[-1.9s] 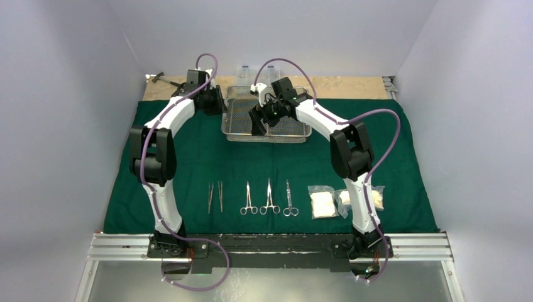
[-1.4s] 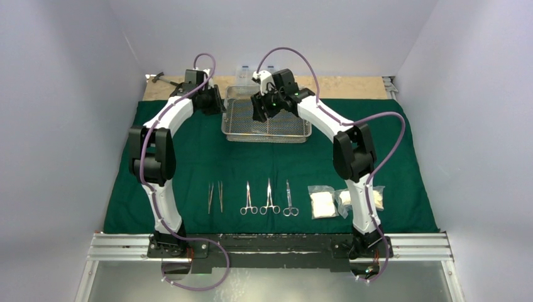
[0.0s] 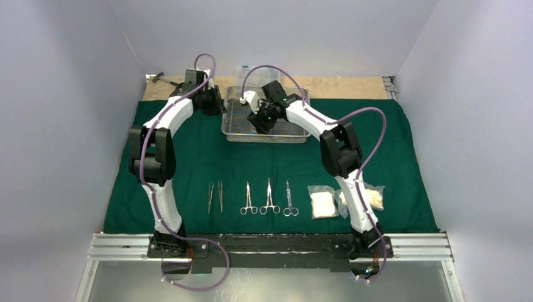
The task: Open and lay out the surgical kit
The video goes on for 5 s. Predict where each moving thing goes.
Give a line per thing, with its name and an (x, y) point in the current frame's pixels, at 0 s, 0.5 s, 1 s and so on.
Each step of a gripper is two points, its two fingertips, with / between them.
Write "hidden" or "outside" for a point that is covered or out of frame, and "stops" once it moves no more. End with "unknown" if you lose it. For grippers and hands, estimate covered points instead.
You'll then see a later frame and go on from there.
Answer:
robot's left gripper: (222, 112)/(226, 111) (222, 113)/(226, 111) (222, 112)/(226, 111) (222, 112)/(226, 111) (222, 112)/(226, 111) (222, 112)/(226, 111) (221, 112)/(226, 111) (221, 112)/(226, 111) (222, 113)/(226, 111) (219, 108)/(224, 107) (215, 101)/(219, 100)
robot's right gripper: (257, 132)/(262, 124) (258, 129)/(261, 122) (258, 125)/(262, 118) (248, 135)/(255, 123) (256, 148)/(262, 137) (256, 147)/(263, 135) (255, 150)/(262, 139) (257, 145)/(267, 130) (257, 142)/(269, 127) (255, 110)/(268, 100) (270, 128)/(279, 123)

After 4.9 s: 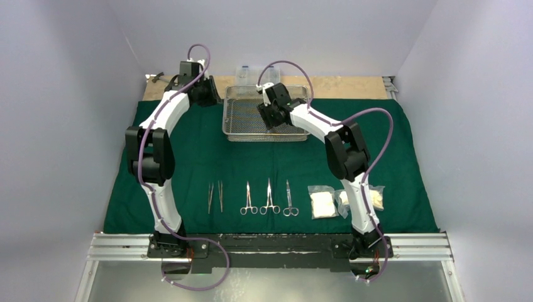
metal tweezers: (270, 125) hidden hidden (267, 118) (259, 94) (250, 71) (248, 65) (246, 65) (247, 74) (247, 79) (245, 81)
robot's left gripper: (217, 102)/(221, 101) (213, 100)/(218, 99) (210, 97)/(215, 95) (215, 93)/(220, 92) (239, 79)/(242, 77) (251, 71)/(252, 71) (252, 73)/(252, 72) (251, 73)/(251, 73) (250, 85)/(251, 85) stops
robot's right gripper: (268, 125)/(278, 119) (271, 126)/(277, 123) (271, 125)/(272, 125) (269, 103)/(270, 103) (263, 70)/(263, 70) (249, 63)/(249, 63) (248, 61)/(248, 61) (249, 64)/(254, 67) (235, 58)/(247, 59) (242, 62)/(255, 64) (242, 72)/(247, 72)

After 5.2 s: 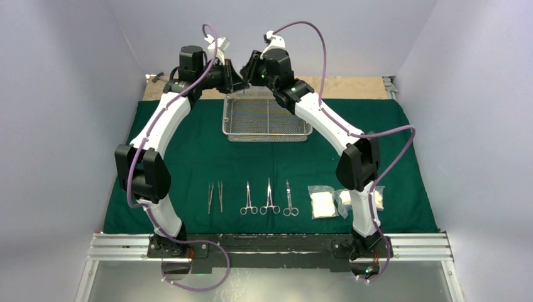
metal tweezers: (245, 82) (245, 81) (246, 81) (247, 77) (249, 73) (251, 69) (251, 69) (230, 113) (208, 158) (197, 187) (197, 192)
robot's left gripper: (248, 85)/(249, 85) (248, 85)/(248, 85) (247, 86)/(248, 86) (232, 78)/(246, 79) (243, 64)/(245, 63) (253, 69)/(253, 68) (253, 70)/(253, 69) (229, 95)/(230, 95) (200, 163)/(201, 163) (199, 192)/(199, 191) (200, 198)/(200, 198)
robot's right gripper: (241, 71)/(247, 72) (240, 70)/(250, 71) (244, 69)/(245, 69) (253, 61)/(253, 61) (247, 54)/(247, 54) (245, 58)/(245, 58) (244, 58)/(245, 59) (259, 59)/(272, 66) (287, 94)/(303, 101) (294, 103)/(312, 110) (298, 105)/(315, 113)

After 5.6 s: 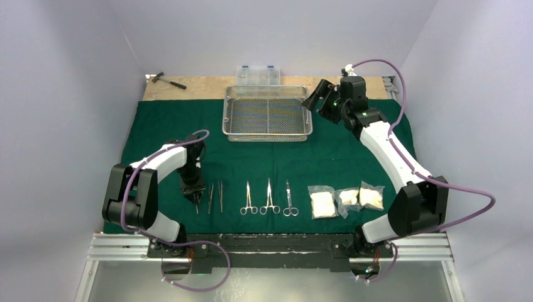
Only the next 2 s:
robot's left gripper: (195, 202)/(199, 201) (188, 178)/(203, 175) (178, 139)/(204, 131) (151, 146)/(180, 136) (118, 169)/(151, 156)
robot's right gripper: (304, 104)/(320, 112) (304, 104)/(321, 113) (334, 117)/(353, 126) (377, 151)/(400, 163) (404, 160)/(428, 175)

